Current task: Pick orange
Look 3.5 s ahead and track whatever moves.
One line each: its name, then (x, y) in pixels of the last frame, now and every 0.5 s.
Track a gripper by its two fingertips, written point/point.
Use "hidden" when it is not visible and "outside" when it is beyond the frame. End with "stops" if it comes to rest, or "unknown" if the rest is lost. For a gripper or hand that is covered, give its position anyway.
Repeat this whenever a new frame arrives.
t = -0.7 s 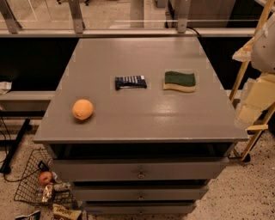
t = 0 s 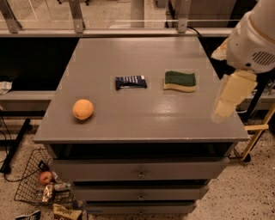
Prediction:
robot gripper with tan fingers: (217, 120)/(212, 56) (164, 113)/(169, 56) (146, 111)/(154, 55) (118, 120)/(122, 68) (97, 125)/(99, 75) (84, 128)/(85, 80) (80, 128)/(81, 84) (79, 128)/(80, 86)

